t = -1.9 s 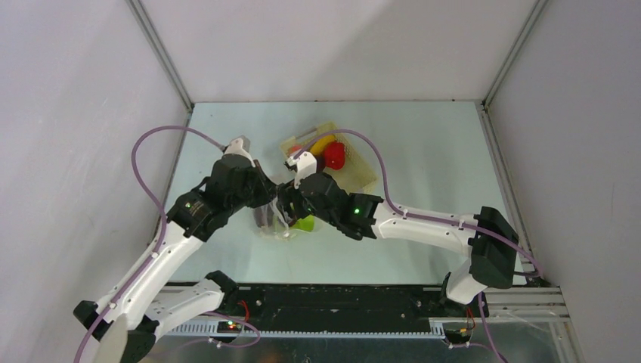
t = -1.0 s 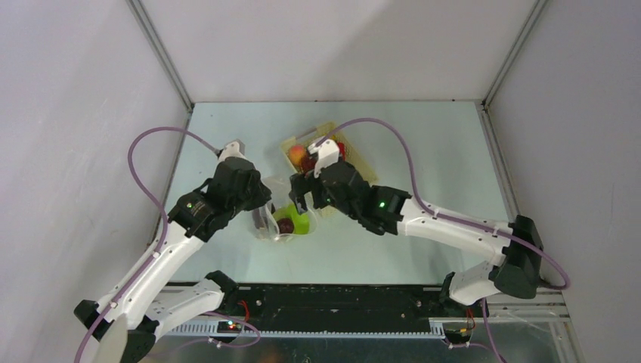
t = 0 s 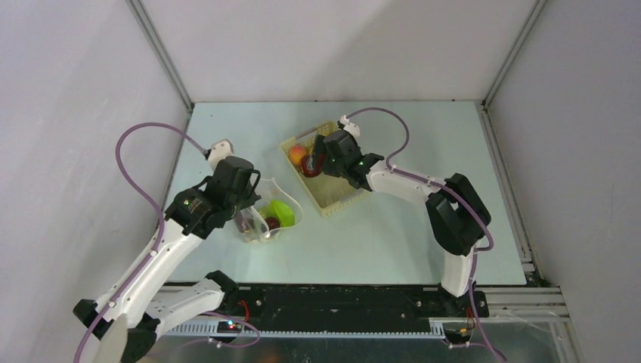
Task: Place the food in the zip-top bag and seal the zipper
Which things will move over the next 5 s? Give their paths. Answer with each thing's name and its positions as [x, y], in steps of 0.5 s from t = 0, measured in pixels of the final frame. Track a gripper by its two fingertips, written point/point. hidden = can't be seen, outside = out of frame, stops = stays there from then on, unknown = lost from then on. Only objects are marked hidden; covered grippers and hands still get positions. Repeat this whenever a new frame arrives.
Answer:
green star fruit: [281, 213] [281, 213] [282, 213] [282, 213] [284, 213] [286, 214] [288, 216] [289, 216] [292, 216] stops
small dark plum: [271, 225] [271, 225] [272, 225] [272, 226] [274, 226] [278, 227] [279, 227] [281, 227] stops
dark red apple: [311, 164] [311, 165] [313, 165] [315, 164] [321, 163] [316, 169] [301, 194] [289, 204] [283, 200] [281, 209] [278, 213]
left gripper: [253, 199]/[256, 196] [253, 199]/[256, 196] [254, 199]/[257, 196] [254, 199]/[257, 196] [258, 198]/[261, 195] [262, 198]/[265, 195] [265, 198]/[268, 195] [267, 197]/[270, 194] stops
right gripper: [311, 156]/[314, 171] [305, 153]/[307, 170] [306, 155]/[309, 171] [307, 157]/[312, 173] [314, 157]/[315, 174] [314, 166]/[312, 184] [309, 195]/[305, 214] [296, 201]/[293, 223] [282, 197]/[284, 219] [277, 200]/[287, 225] [280, 202]/[292, 229]

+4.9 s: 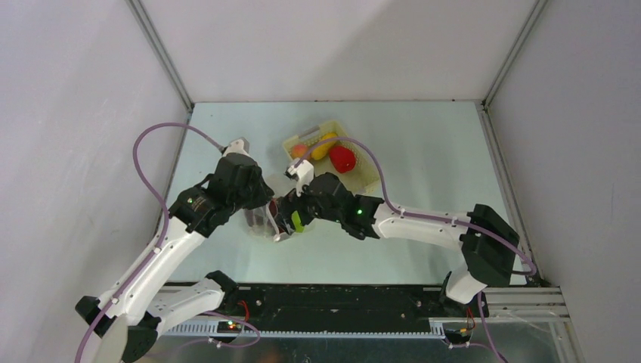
clear zip-top bag: [274, 209] [274, 209] [275, 209] [278, 209] [283, 206] [283, 196] [280, 198] [266, 209] [270, 211] stops
green star fruit: [295, 218] [294, 218] [295, 217] [296, 216] [294, 209] [292, 206] [292, 209] [282, 221] [286, 218] stops
small dark plum: [283, 230] [282, 231] [282, 231] [282, 234] [284, 234] [279, 225] [279, 224] [267, 232] [271, 232] stops
purple eggplant: [255, 215] [256, 215] [256, 215] [258, 215] [267, 211] [277, 207] [270, 204] [245, 214] stops
dark red apple: [278, 213] [278, 214] [278, 214] [277, 215] [274, 207] [288, 183] [276, 183] [261, 199] [265, 207] stops
left gripper: [270, 196]/[273, 193] [269, 196]/[272, 193] [268, 196]/[271, 193] [266, 196]/[269, 193] [260, 192]/[263, 189] [261, 183]/[264, 180] [257, 191]/[260, 188] [257, 194]/[260, 191] [263, 196]/[266, 193] [268, 197]/[271, 194] [268, 197]/[271, 194]
right gripper: [276, 203]/[289, 230] [295, 202]/[304, 227] [303, 208]/[312, 227] [308, 213]/[312, 218] [304, 204]/[308, 208] [303, 200]/[306, 204] [305, 199]/[309, 204] [317, 185]/[332, 192] [321, 170]/[342, 188] [320, 164]/[343, 180] [319, 165]/[345, 178]

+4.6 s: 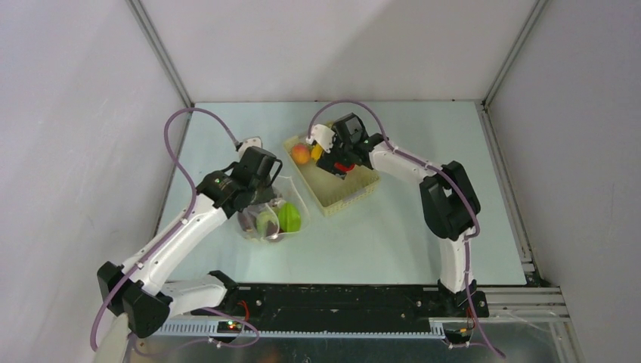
red bell pepper: [344, 160] [344, 161] [342, 158] [340, 154] [338, 150] [316, 165] [293, 187] [282, 201] [275, 207] [258, 209] [255, 207]
left gripper: [268, 197]/[271, 194] [268, 197]/[271, 194] [268, 197]/[271, 194] [268, 197]/[271, 194] [268, 197]/[271, 194] [267, 197]/[270, 194] [266, 197]/[269, 194] [266, 197]/[269, 194] [265, 197]/[268, 194] [262, 197]/[266, 194] [253, 198]/[256, 195]
right gripper: [319, 163]/[344, 178] [319, 165]/[346, 178] [319, 160]/[344, 175] [319, 155]/[343, 171] [319, 149]/[342, 168] [309, 160]/[319, 180] [294, 177]/[292, 195] [282, 188]/[280, 205] [274, 193]/[283, 208] [274, 198]/[287, 208] [303, 156]/[316, 167]

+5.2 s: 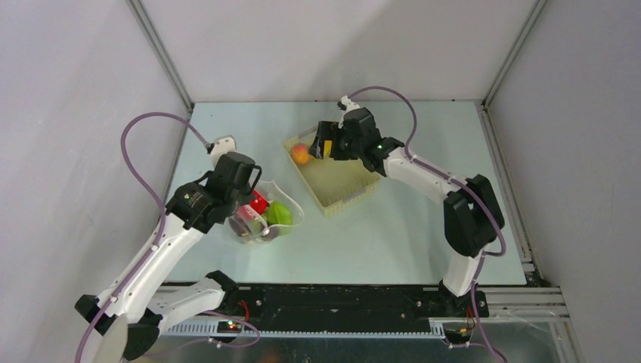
orange peach: [301, 154] [301, 154] [301, 154] [302, 154] [304, 154] [305, 152] [311, 151] [318, 158] [296, 184] [274, 203] [263, 208]
right gripper: [311, 149]/[320, 158] [299, 142]/[309, 151] [300, 145]/[310, 154] [299, 148]/[311, 157] [298, 150]/[311, 161] [299, 149]/[311, 161] [305, 151]/[316, 162] [312, 160]/[320, 172] [298, 183]/[295, 197] [281, 198]/[275, 213] [266, 203]/[265, 220]

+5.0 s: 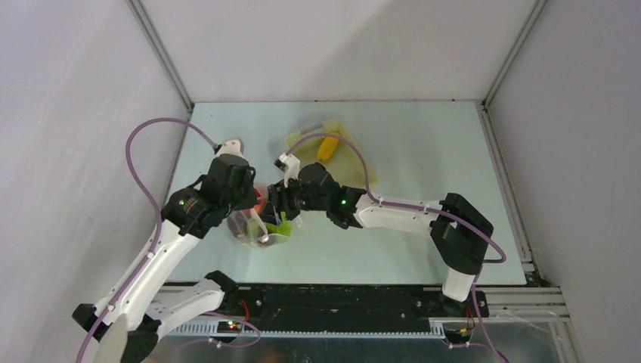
long yellow fruit: [330, 145] [330, 145] [330, 145] [330, 145] [330, 145] [330, 145] [330, 145] [330, 145] [330, 145] [335, 151] [331, 158]
right gripper: [266, 203]/[264, 220] [266, 205]/[272, 226] [271, 203]/[287, 221] [301, 170]/[313, 185] [313, 150]/[325, 162] [310, 146]/[327, 156] [311, 144]/[331, 154] [314, 146]/[335, 157] [317, 147]/[336, 158] [325, 155]/[340, 163] [331, 159]/[330, 170]

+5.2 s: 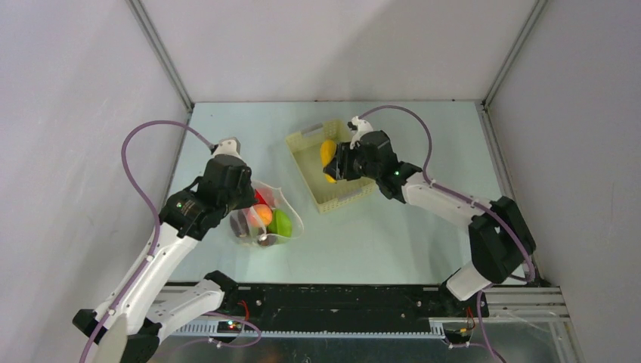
green star fruit: [280, 224] [283, 222] [288, 218] [289, 216] [284, 210] [279, 209] [282, 218] [284, 232] stops
small dark plum: [266, 238] [268, 236] [275, 231] [279, 227] [278, 224] [276, 225] [280, 233] [271, 241] stops
long yellow fruit: [329, 160] [320, 172] [302, 193] [288, 200] [285, 195] [284, 198] [286, 206] [290, 222] stops
left gripper: [252, 203]/[255, 200] [254, 201]/[257, 198] [260, 192]/[263, 189] [261, 190]/[264, 187] [260, 188]/[263, 185] [258, 190]/[261, 187] [259, 196]/[262, 193] stops
right gripper: [333, 159]/[325, 172] [328, 174]/[319, 185] [313, 190]/[304, 207] [300, 197]/[291, 215] [295, 192]/[289, 211] [292, 194]/[290, 215] [293, 201]/[303, 225] [300, 205]/[316, 219] [305, 213]/[318, 227] [304, 220]/[313, 232] [304, 224]/[310, 231]

